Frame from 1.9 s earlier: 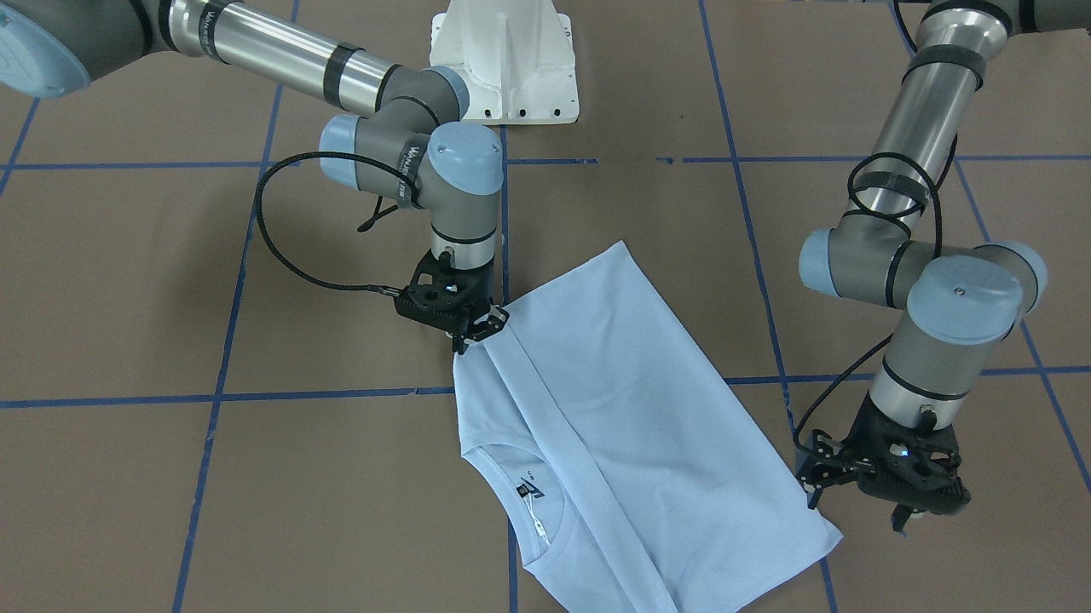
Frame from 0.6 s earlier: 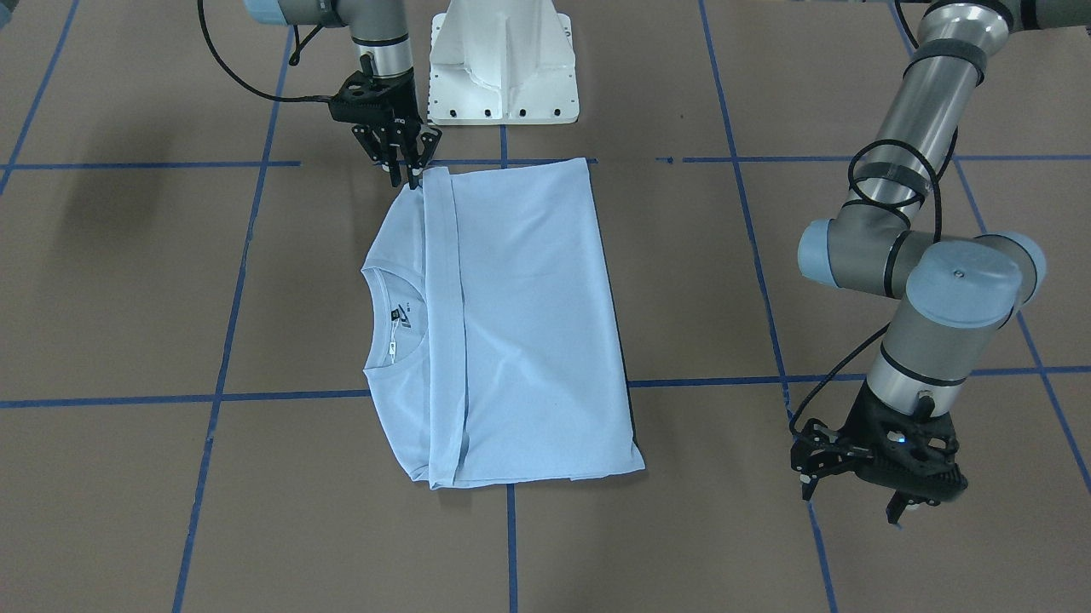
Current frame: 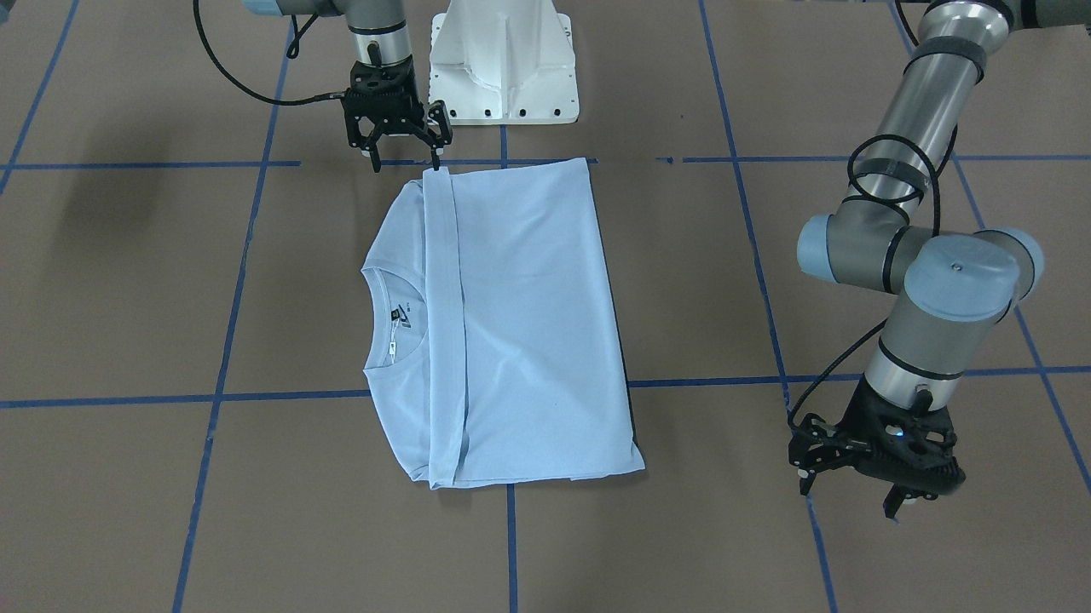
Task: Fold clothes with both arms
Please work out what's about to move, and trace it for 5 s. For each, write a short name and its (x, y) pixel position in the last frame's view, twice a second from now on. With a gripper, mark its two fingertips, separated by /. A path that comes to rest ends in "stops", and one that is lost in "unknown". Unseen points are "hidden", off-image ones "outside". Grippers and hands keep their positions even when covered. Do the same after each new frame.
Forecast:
robot's left gripper: (883, 513)/(805, 491) (882, 509)/(804, 488) (881, 502)/(804, 482) (881, 501)/(804, 481) (881, 501)/(804, 481) (878, 500)/(801, 479) (864, 495)/(789, 474) (865, 489)/(790, 469) (865, 488)/(791, 468) (860, 485)/(787, 465) (852, 480)/(780, 459)
robot's right gripper: (434, 170)/(383, 172) (435, 164)/(396, 173) (447, 168)/(417, 177) (447, 174)/(426, 181) (445, 176)/(438, 178) (441, 180)/(440, 180) (413, 186)/(412, 186) (398, 175)/(397, 175) (402, 163)/(395, 163) (421, 164)/(371, 168) (434, 184)/(379, 192)

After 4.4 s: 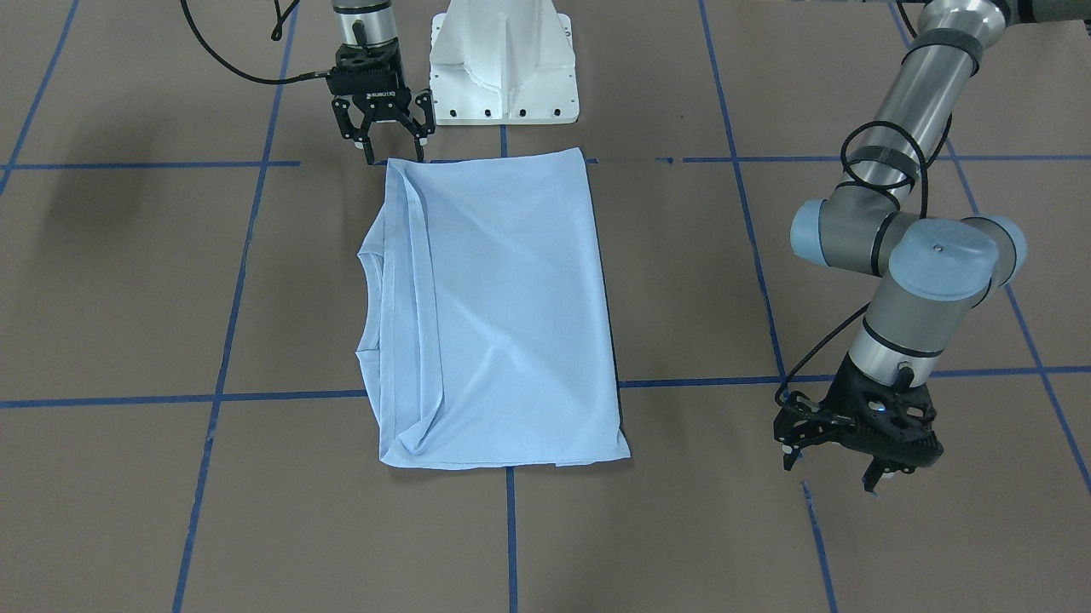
robot's left gripper: (862, 487)/(789, 466) (852, 481)/(780, 459) (852, 479)/(781, 457) (853, 474)/(781, 452) (852, 473)/(781, 451) (848, 471)/(778, 449) (845, 468)/(775, 446) (845, 468)/(775, 445) (845, 468)/(775, 445) (844, 468)/(774, 445) (801, 433)/(736, 413)
robot's right gripper: (418, 163)/(377, 165) (433, 182)/(379, 190) (427, 193)/(374, 201) (412, 200)/(358, 207) (384, 213)/(328, 219) (365, 225)/(306, 230) (419, 249)/(360, 257) (420, 261)/(363, 267) (406, 265)/(348, 269) (372, 282)/(311, 287) (372, 270)/(309, 275)

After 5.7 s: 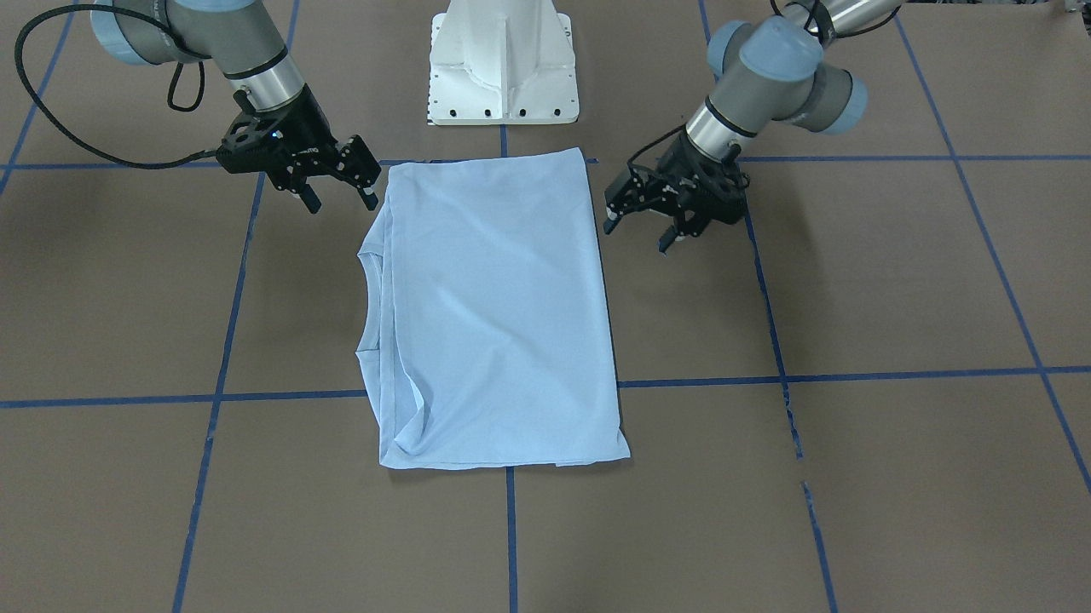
robot's left gripper: (657, 250)/(606, 233) (619, 176)/(576, 169) (588, 163)/(559, 161) (582, 162)/(554, 160) (576, 163)/(551, 161) (562, 161)/(560, 161) (558, 159)/(557, 159) stops
robot's right gripper: (374, 208)/(321, 211) (387, 182)/(343, 182) (388, 182)/(345, 181) (388, 183)/(344, 182) (388, 183)/(345, 182) (395, 184)/(352, 182) (428, 179)/(390, 166) (427, 182)/(391, 165) (427, 185)/(392, 168) (429, 186)/(396, 170) (425, 186)/(407, 176)

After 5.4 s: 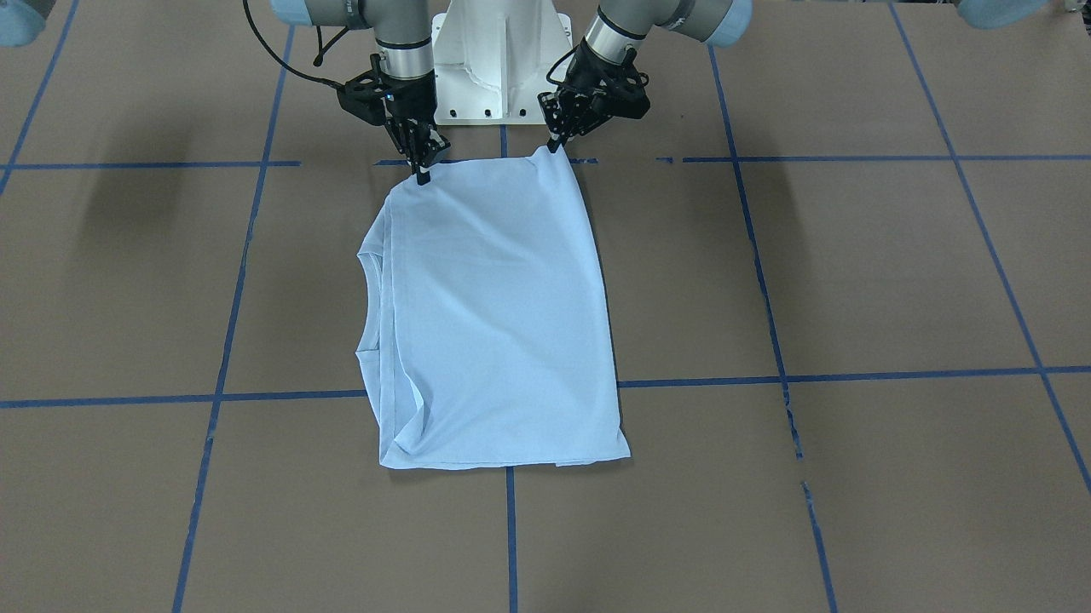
light blue T-shirt: (493, 315) (495, 273) (498, 231) (502, 226) (505, 258) (505, 284) (505, 288) stops
robot's left gripper: (552, 152)/(551, 152) (551, 145)/(549, 144) (561, 68)/(560, 68) (571, 54)/(569, 54) (584, 154)/(582, 153) (597, 243)/(596, 242) (603, 291)/(601, 291) (603, 302)/(602, 302) (637, 311)/(597, 306) (679, 322)/(615, 309) (680, 322)/(617, 310)
robot's right gripper: (423, 184)/(421, 182) (429, 176)/(426, 175) (418, 110)/(416, 109) (417, 113)/(415, 112) (424, 198)/(422, 196) (434, 272)/(432, 271) (442, 317)/(439, 315) (435, 328)/(433, 326) (448, 337)/(417, 322) (501, 289)/(443, 281) (487, 309)/(428, 305)

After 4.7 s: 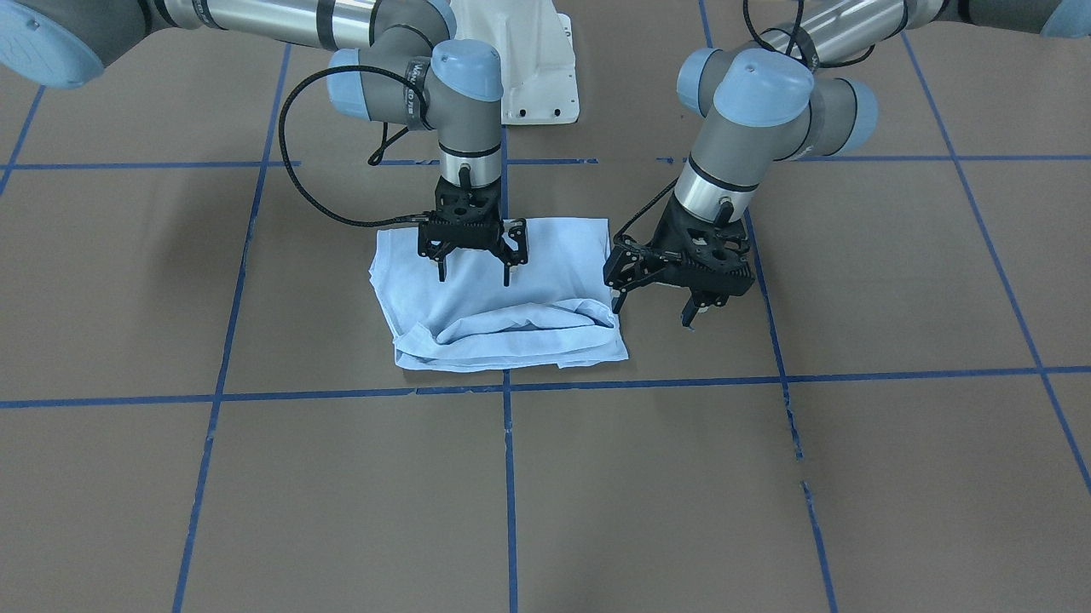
robot's left gripper: (680, 322)/(616, 310) (681, 322)/(617, 309) (680, 323)/(616, 311) (632, 302)/(575, 293) (619, 314)/(563, 308) (653, 372)/(594, 372) (703, 423)/(638, 423) (722, 383)/(655, 374) (873, 322)/(797, 302) (1027, 280)/(950, 254) outside/(1035, 229)
robot's right gripper: (503, 284)/(445, 280) (470, 341)/(410, 334) (405, 447)/(338, 431) (384, 472)/(314, 454) (384, 471)/(314, 453) (380, 471)/(311, 453) (381, 465)/(312, 448) (304, 453)/(229, 446) (24, 411)/outside outside outside

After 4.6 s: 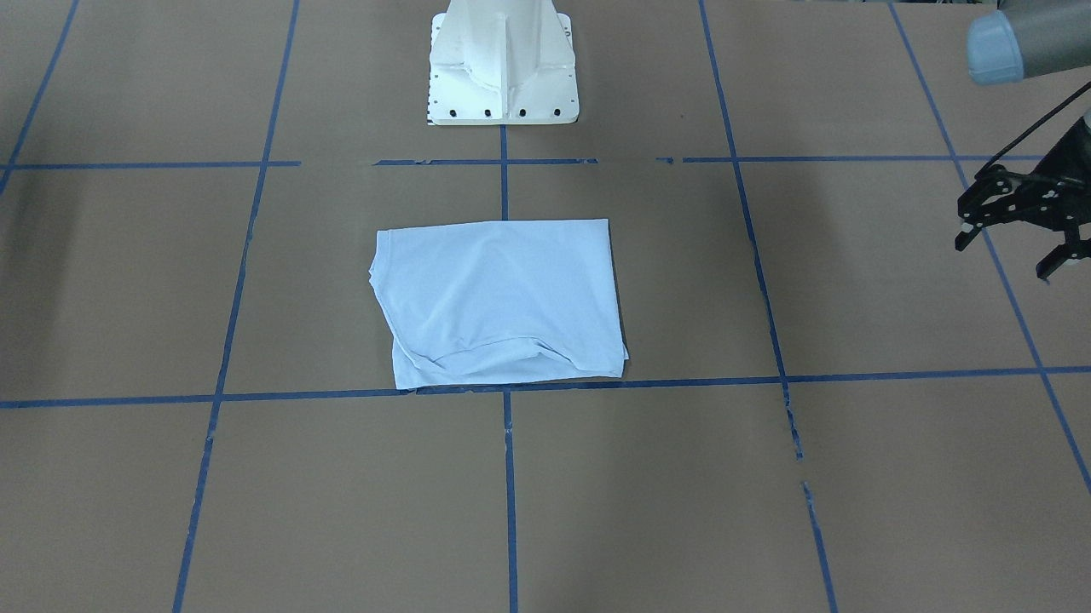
robot's left gripper: (1035, 275)/(959, 249) outside/(1042, 226) outside/(1066, 213) outside/(1066, 212) outside/(1079, 189) outside stops

